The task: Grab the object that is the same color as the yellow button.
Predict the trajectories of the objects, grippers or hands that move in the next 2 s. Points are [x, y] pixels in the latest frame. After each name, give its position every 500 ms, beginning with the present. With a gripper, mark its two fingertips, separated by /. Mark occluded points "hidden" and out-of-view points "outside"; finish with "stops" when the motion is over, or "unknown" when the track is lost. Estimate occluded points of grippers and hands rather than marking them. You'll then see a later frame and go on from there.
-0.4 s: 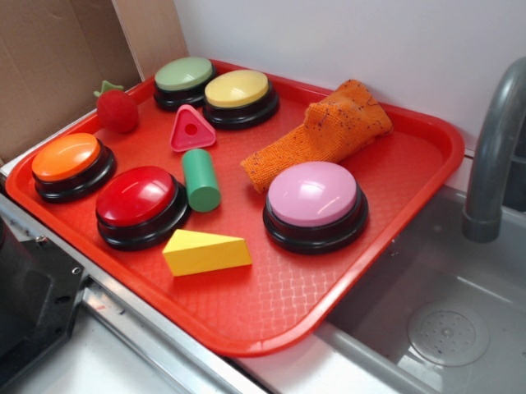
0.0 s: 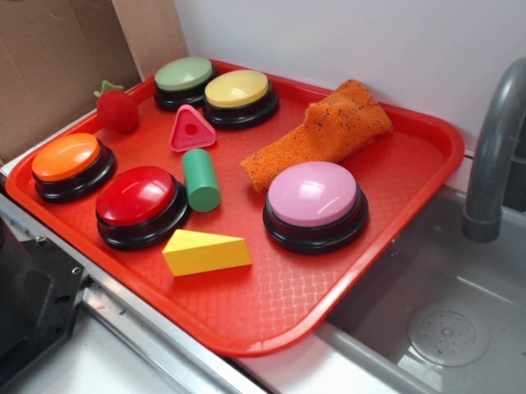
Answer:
robot's right gripper: outside [93, 60]/[102, 97] [179, 166]/[165, 215] [214, 218]/[199, 271] [213, 245]/[207, 278]

